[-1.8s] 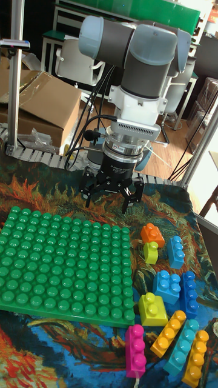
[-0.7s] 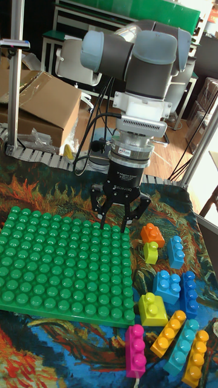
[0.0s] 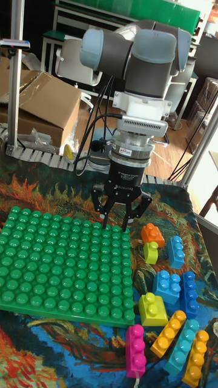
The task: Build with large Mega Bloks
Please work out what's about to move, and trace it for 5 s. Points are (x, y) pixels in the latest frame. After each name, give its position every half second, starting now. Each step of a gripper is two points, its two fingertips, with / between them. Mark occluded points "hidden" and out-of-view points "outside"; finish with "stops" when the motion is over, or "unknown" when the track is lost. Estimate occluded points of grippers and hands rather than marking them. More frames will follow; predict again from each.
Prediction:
black two-finger gripper: (104, 228)/(124, 232) (107, 226)/(127, 229) (107, 225)/(128, 227) (110, 226)/(131, 228) (117, 227)/(139, 229) (126, 227)/(148, 229) (138, 235)/(160, 237) (147, 243)/(170, 244) (156, 251)/(179, 253) (166, 260)/(189, 262) (177, 268)/(199, 271)

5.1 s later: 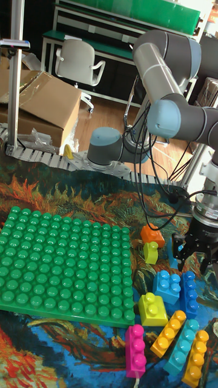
black two-finger gripper: (180, 270)/(202, 273) (183, 274)/(205, 277) (186, 276)/(207, 279) (187, 276)/(208, 280) (188, 277)/(209, 280) (188, 282)/(210, 285) (187, 285)/(208, 288) (186, 287)/(207, 290) (186, 289)/(206, 292) (184, 291)/(205, 295) (184, 293)/(202, 296)

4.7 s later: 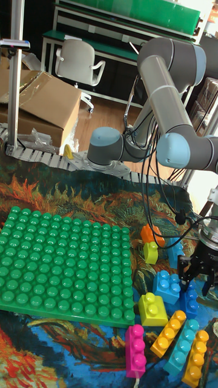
dark blue four-stud block: (189, 294) (189, 294) (188, 294) (192, 291) (196, 286) (200, 282) (190, 271) (179, 264) (161, 261) (139, 257) (120, 254)
black two-finger gripper: (184, 292)/(204, 296) (184, 294)/(201, 297) (184, 296)/(197, 298) (188, 292)/(200, 294) (193, 286)/(205, 289) (197, 281)/(210, 284) (186, 271)/(199, 274) (175, 263)/(188, 266) (157, 260)/(170, 262) (135, 256)/(148, 258) (116, 252)/(129, 255)

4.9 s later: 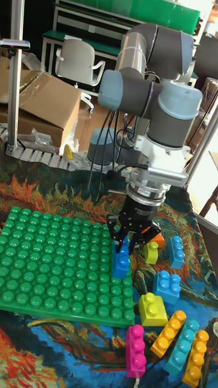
dark blue four-stud block: (121, 254) (115, 253) (108, 251) (105, 251) (109, 253) (110, 255) (110, 258) (108, 260) (104, 261) (102, 262) (99, 262)
black two-finger gripper: (118, 253)/(130, 255) (111, 251)/(123, 253) (105, 249)/(117, 252) (102, 249)/(115, 251) (105, 251)/(117, 253) (106, 253)/(119, 255) (105, 256)/(118, 258) (103, 258)/(116, 260) (100, 259)/(112, 261) (97, 259)/(110, 261) (94, 260)/(107, 261)

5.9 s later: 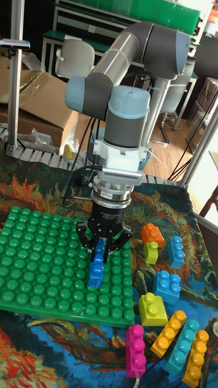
dark blue four-stud block: (97, 264) (95, 265) (94, 266) (95, 266) (95, 266) (95, 266) (94, 266) (94, 267) stops
black two-finger gripper: (92, 262)/(105, 263) (90, 263)/(103, 264) (90, 264)/(103, 265) (90, 264)/(103, 265) (91, 264)/(104, 265) (90, 265)/(103, 265) (90, 265)/(103, 266) (90, 266)/(103, 267) (89, 267)/(102, 268) (88, 268)/(102, 269) (88, 266)/(105, 267)

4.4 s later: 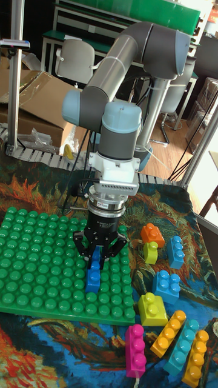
black two-finger gripper: (89, 268)/(102, 269) (88, 267)/(106, 268) (90, 264)/(102, 265) (93, 261)/(98, 262) (94, 262)/(97, 263) (94, 264)/(97, 264) (93, 262)/(102, 262) (93, 260)/(108, 260) (93, 259)/(114, 258) (104, 258)/(127, 258) (116, 258)/(139, 258)

